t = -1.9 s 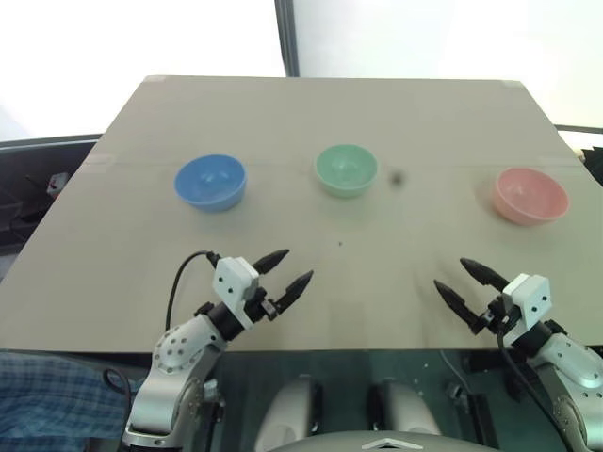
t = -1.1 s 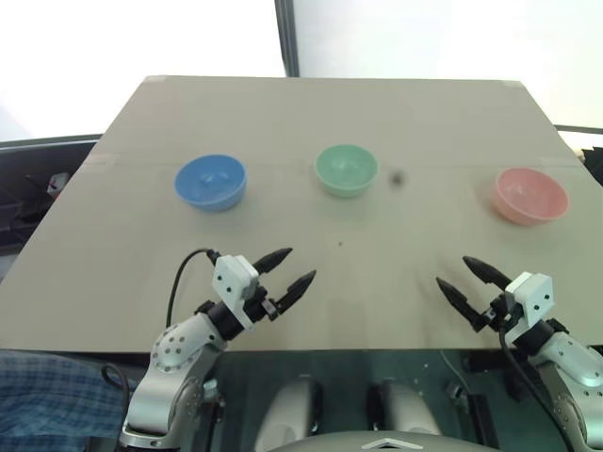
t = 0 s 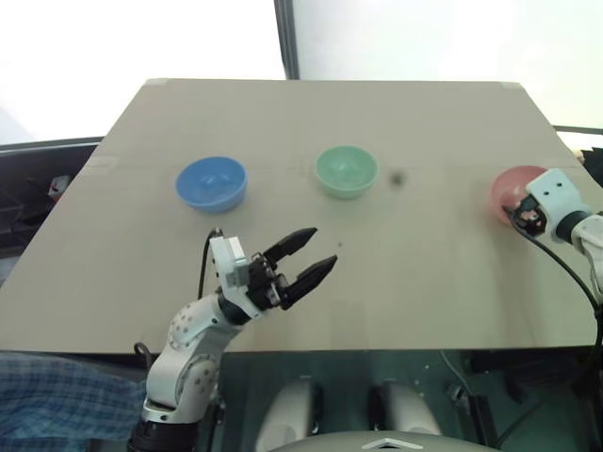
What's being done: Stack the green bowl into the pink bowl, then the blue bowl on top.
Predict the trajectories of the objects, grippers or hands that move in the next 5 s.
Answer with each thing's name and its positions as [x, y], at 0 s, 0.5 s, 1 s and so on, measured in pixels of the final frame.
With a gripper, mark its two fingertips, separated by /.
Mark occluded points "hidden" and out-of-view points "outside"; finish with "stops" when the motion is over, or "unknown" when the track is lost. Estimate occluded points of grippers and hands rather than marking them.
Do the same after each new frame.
pink bowl: [530, 196] [532, 196] [538, 195] [537, 199] [488, 217] [395, 258] [393, 260] stops
left gripper: [317, 228]/[337, 255] [320, 229]/[341, 256] [324, 229]/[345, 255] [327, 226]/[349, 252] [328, 229]/[348, 256] [324, 230]/[345, 258] [306, 218]/[330, 241] [289, 205]/[315, 225] [268, 196]/[296, 213] [249, 186]/[281, 202] [244, 178]/[278, 194]
right gripper: [530, 197]/[506, 211] [530, 187]/[509, 201] [527, 197]/[509, 215] [520, 210]/[503, 223] [473, 234]/[461, 245] [384, 269]/[383, 288] [383, 216]/[377, 247] [382, 163]/[370, 205] [364, 163]/[354, 195] [352, 171]/[343, 191] [351, 186]/[344, 199]

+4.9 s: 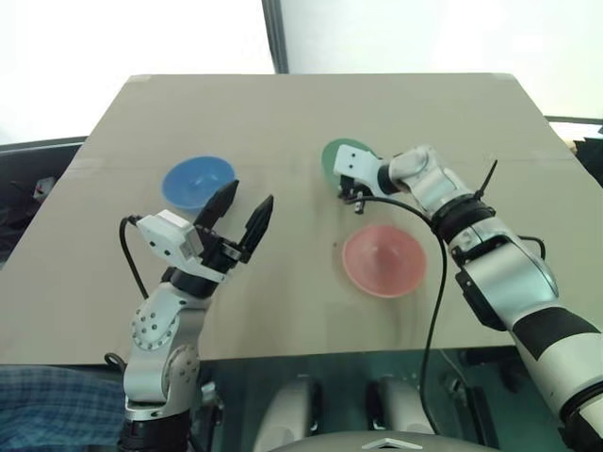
green bowl: [351, 167] [375, 177] [388, 220] [393, 251] stops
blue bowl: [210, 183] [210, 183] [210, 183] [210, 183] [210, 183] [210, 183] [212, 182] [212, 182] [210, 183] [189, 186] [314, 173]
left gripper: [238, 180]/[273, 195] [269, 172]/[299, 190] [286, 167]/[315, 188] [288, 168]/[316, 188] [240, 154]/[271, 174] [205, 166]/[234, 180] [207, 182]/[230, 196] [211, 187]/[233, 202] [213, 188]/[237, 205] [204, 195]/[221, 209] [319, 201]/[329, 207]
right gripper: [346, 182]/[338, 195] [372, 204]/[367, 216] [386, 231]/[386, 258] [410, 211]/[404, 256] [478, 161]/[461, 208] [504, 146]/[486, 192] [507, 151]/[490, 199] [510, 150]/[492, 198] [515, 146]/[494, 194] stops

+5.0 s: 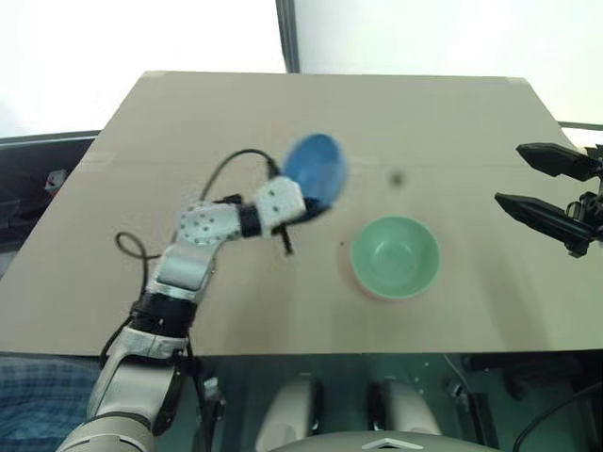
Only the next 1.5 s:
blue bowl: [314, 173] [380, 247] [387, 251] [395, 256]
left gripper: [319, 201]/[329, 207] [365, 282]/[367, 293] [375, 262]/[371, 288] [386, 243]/[375, 283]
right gripper: [516, 148]/[495, 196] [517, 161]/[493, 209] [517, 165]/[492, 212] [516, 169]/[491, 215]

